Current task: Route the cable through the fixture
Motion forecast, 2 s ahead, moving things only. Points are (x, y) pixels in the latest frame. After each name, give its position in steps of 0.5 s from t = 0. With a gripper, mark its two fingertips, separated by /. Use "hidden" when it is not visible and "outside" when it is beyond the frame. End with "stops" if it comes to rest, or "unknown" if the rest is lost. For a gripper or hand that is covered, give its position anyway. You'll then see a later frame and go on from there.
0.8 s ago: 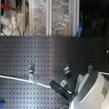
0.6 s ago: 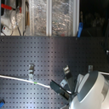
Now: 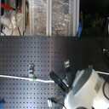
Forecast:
white cable: (53, 82) (53, 76) (53, 74) (52, 71) (52, 69)
robot's right gripper: (69, 85)/(69, 84) (67, 81)/(68, 80) (64, 77)/(64, 76) (62, 75)/(63, 74) (61, 74)/(61, 73)

